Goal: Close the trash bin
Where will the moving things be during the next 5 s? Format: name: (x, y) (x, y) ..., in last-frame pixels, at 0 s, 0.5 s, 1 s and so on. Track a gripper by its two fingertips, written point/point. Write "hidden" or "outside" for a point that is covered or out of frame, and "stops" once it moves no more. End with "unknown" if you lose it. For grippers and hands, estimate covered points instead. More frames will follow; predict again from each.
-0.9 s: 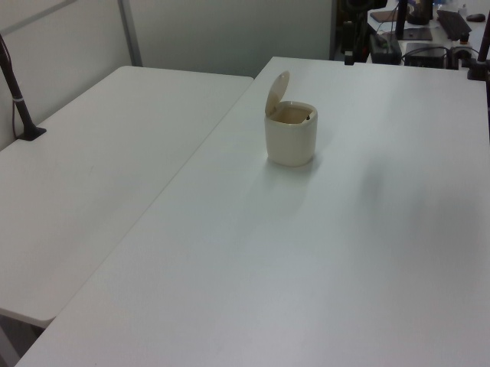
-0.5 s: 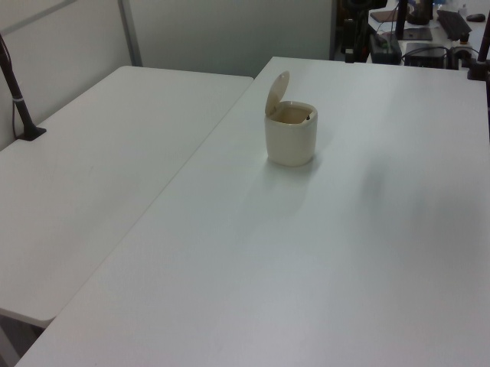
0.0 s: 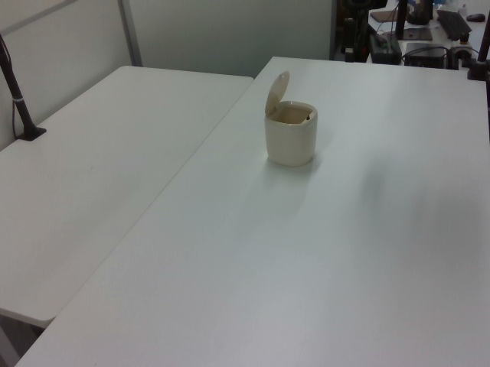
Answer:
cream trash bin lid: (277, 93) (277, 93) (277, 93) (277, 93) (277, 93) (277, 93) (277, 93) (279, 94) (286, 100) (289, 108) (290, 112)
gripper: (358, 50)/(350, 62) (358, 50)/(350, 62) (350, 50)/(342, 61) (347, 57)/(343, 65) (324, 62)/(323, 63) (284, 44)/(284, 45) (260, 67)/(259, 68) (262, 77)/(262, 77) (290, 88)/(290, 89) (302, 112)/(302, 113) (300, 116)/(300, 116)

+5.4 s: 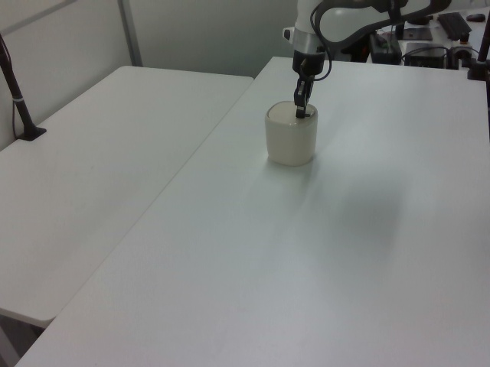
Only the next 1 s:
gripper: (300, 117)/(300, 117) (308, 107)/(307, 108) (348, 65)/(343, 73)

